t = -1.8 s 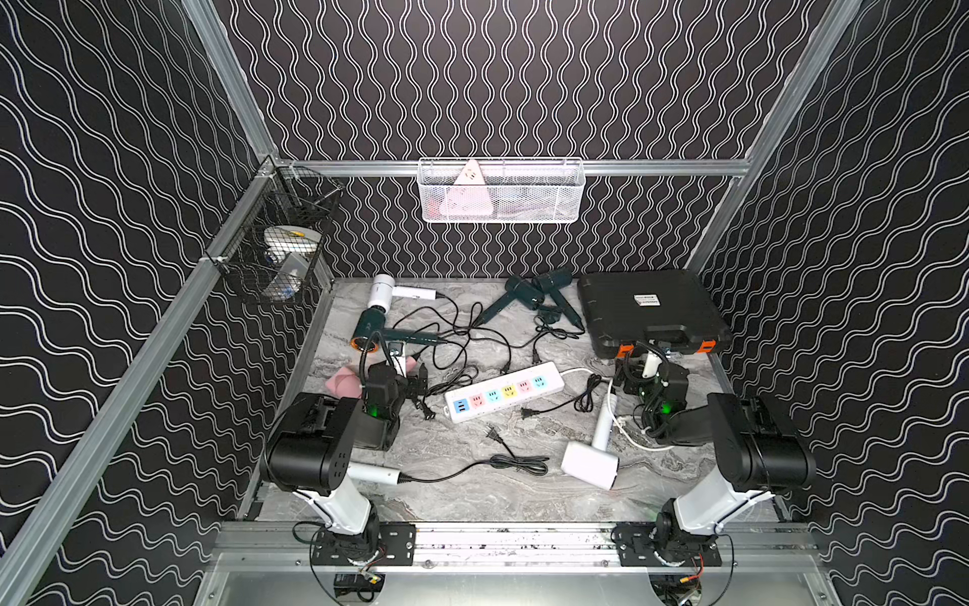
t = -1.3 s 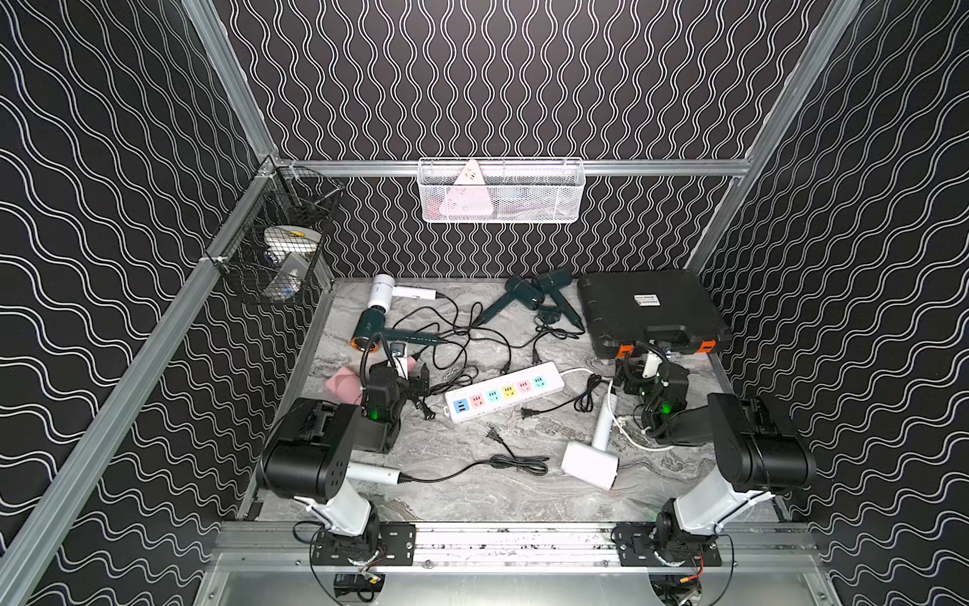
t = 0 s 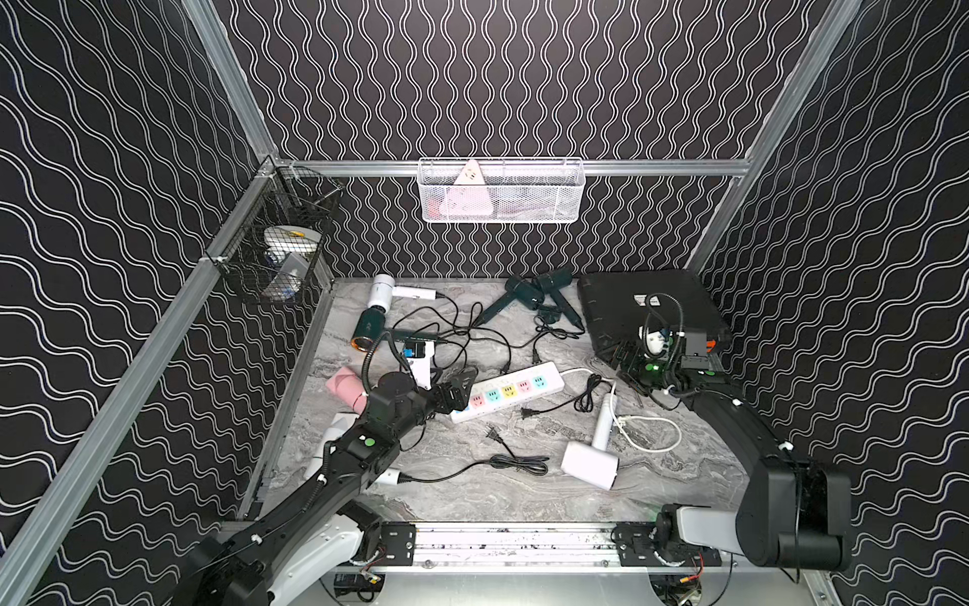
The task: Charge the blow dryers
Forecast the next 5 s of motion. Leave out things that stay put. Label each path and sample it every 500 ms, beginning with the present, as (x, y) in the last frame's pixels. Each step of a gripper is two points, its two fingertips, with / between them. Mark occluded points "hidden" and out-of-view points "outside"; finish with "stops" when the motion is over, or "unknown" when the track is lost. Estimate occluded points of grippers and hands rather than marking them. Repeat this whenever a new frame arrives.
black plug of boxy dryer: (530, 412) (530, 412) (530, 412) (530, 412) (530, 412) (530, 412) (530, 412) (528, 413) (535, 416) (550, 410) (554, 405)
robot's left gripper: (443, 370)/(475, 374) (430, 380)/(463, 373) stops
robot's right gripper: (596, 354)/(617, 372) (560, 371)/(589, 374) (542, 390)/(568, 386) (525, 417)/(539, 408) (525, 420)/(536, 411) (522, 418)/(535, 407) (524, 419)/(536, 407) (521, 421)/(529, 413) (530, 423)/(531, 421) (554, 413)/(558, 411) (552, 414)/(566, 409)

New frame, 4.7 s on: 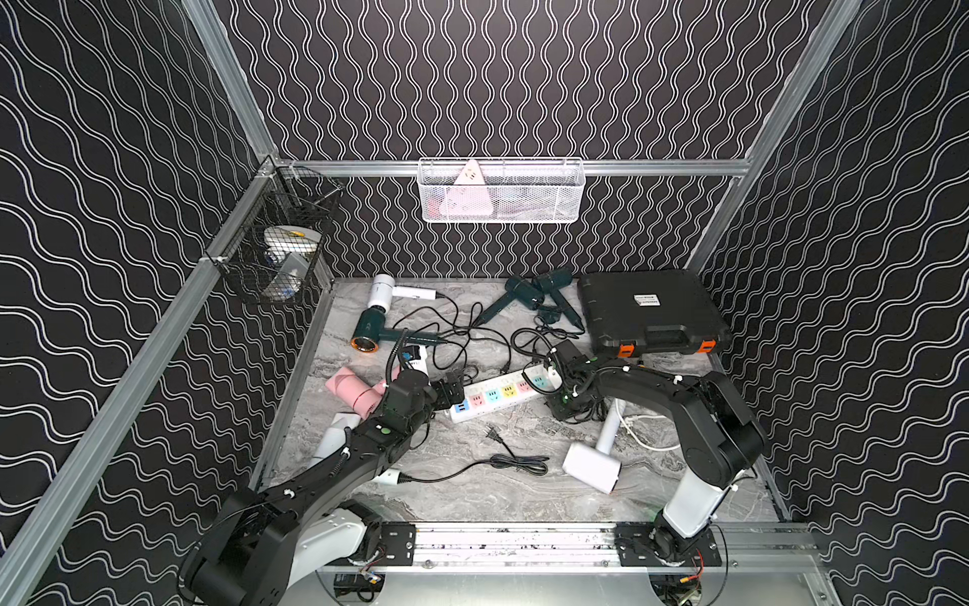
robot's left gripper: (429, 380)/(463, 373) (430, 378)/(464, 372) (431, 377)/(465, 372) (437, 377)/(470, 373) (442, 372)/(476, 368) (461, 373)/(494, 372) (491, 360)/(516, 361) (509, 357)/(522, 356) (521, 361)/(532, 360) (529, 363)/(537, 363) (530, 366)/(538, 365)
robot's right gripper: (554, 415)/(565, 410) (549, 414)/(563, 409) (542, 414)/(557, 408) (534, 415)/(548, 408) (535, 413)/(540, 410) (548, 412)/(551, 411) (557, 406)/(560, 405) stops

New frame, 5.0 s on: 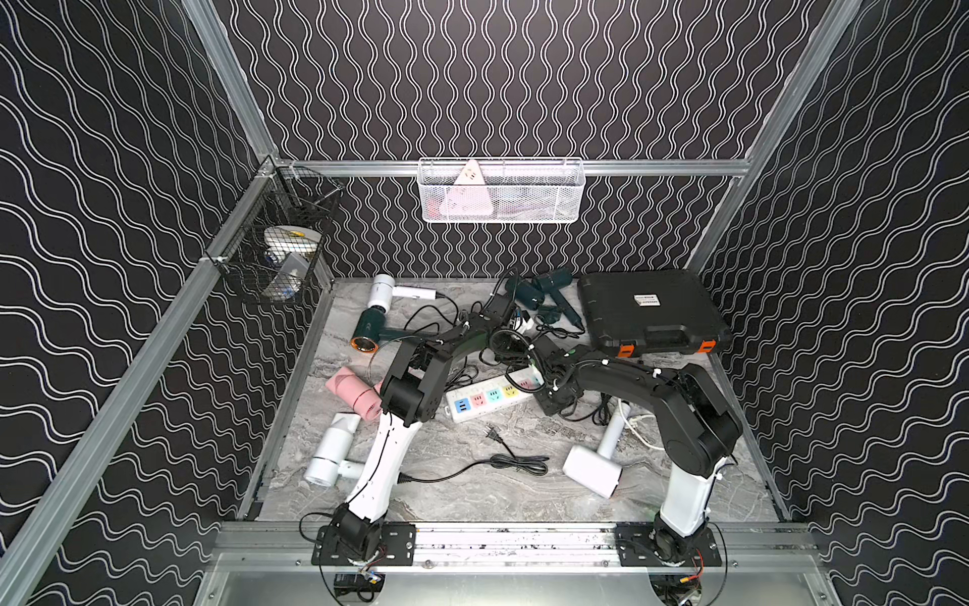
robot's left gripper: (530, 366)/(538, 365) (531, 367)/(537, 367) (533, 368)/(538, 368) (535, 369)/(539, 369) (534, 363)/(539, 363) (516, 347)/(531, 345) (481, 356)/(511, 354) (459, 374)/(497, 377) (446, 375)/(484, 377) (436, 378)/(472, 374) (430, 381)/(464, 372)
robot's right gripper: (551, 406)/(554, 403) (551, 405)/(554, 402) (550, 402)/(554, 400) (549, 400)/(553, 398) (550, 402)/(556, 400) (548, 397)/(563, 391) (539, 396)/(572, 385) (534, 399)/(565, 391) (527, 394)/(560, 392) (514, 405)/(544, 401) (503, 421)/(523, 411)

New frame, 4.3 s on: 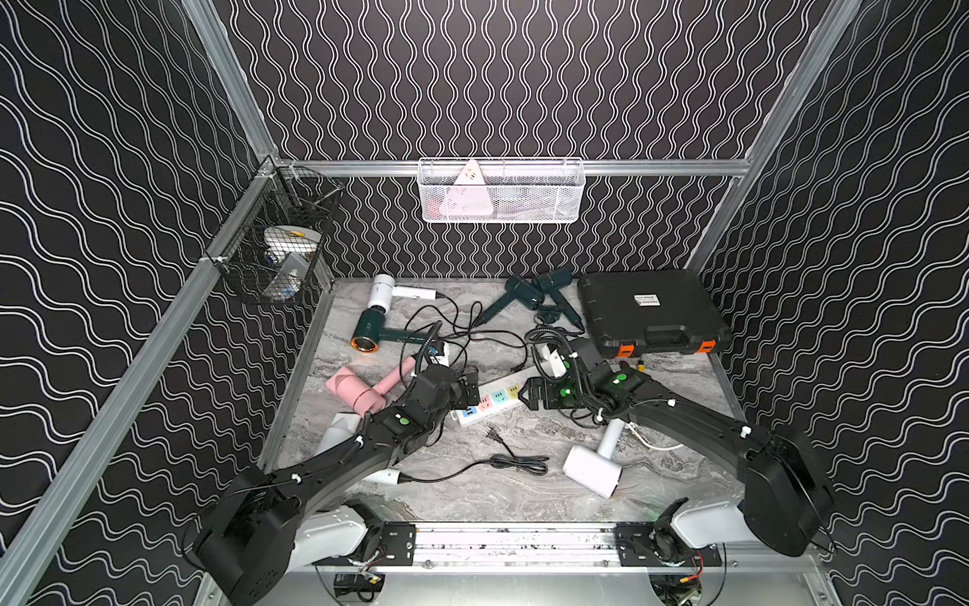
black plug of long-barrel dryer: (494, 435) (494, 435) (494, 435) (494, 435) (494, 435) (500, 437) (507, 435) stops
robot's left gripper: (439, 377)/(477, 375) (432, 379)/(467, 371) (427, 380)/(461, 371) (425, 380)/(459, 371) (425, 378)/(458, 369) (424, 376)/(458, 367) (422, 376)/(457, 367) (427, 378)/(461, 370) (447, 377)/(479, 367) (461, 357)/(487, 348) (475, 363)/(497, 357)
robot's right gripper: (519, 397)/(551, 394) (510, 410)/(536, 402) (499, 438)/(513, 426) (494, 446)/(505, 433) (490, 441)/(499, 431) (498, 441)/(501, 437) (503, 432)/(507, 428) (508, 423)/(512, 420) (513, 426)/(517, 423) (512, 431)/(516, 428) (507, 432)/(512, 429)

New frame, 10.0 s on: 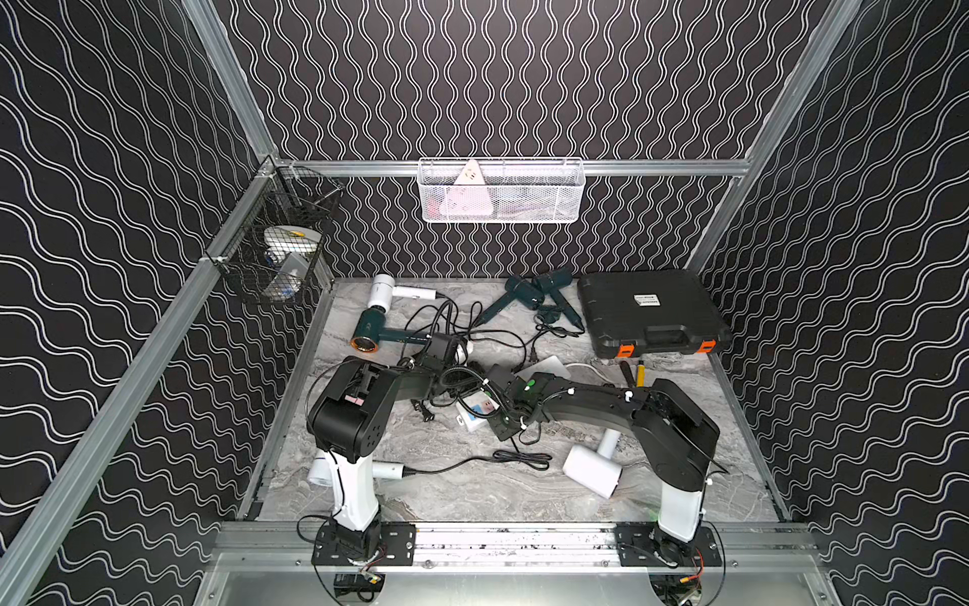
robot's left gripper: (487, 386)/(495, 383) (485, 383)/(493, 381) (491, 383)/(498, 381) (496, 382)/(503, 381) (497, 382)/(503, 381) (497, 382)/(502, 382) (494, 383)/(500, 383) (491, 386)/(497, 385) (487, 393)/(494, 392) (480, 384)/(492, 382) (467, 379)/(493, 376)
robot's right gripper: (500, 426)/(504, 423) (504, 425)/(508, 422) (508, 421)/(513, 418) (511, 418)/(515, 415) (511, 416)/(516, 414) (510, 414)/(515, 412) (507, 417)/(512, 415) (503, 422)/(508, 419) (500, 430)/(505, 427) (495, 419)/(505, 413) (495, 411)/(517, 399)

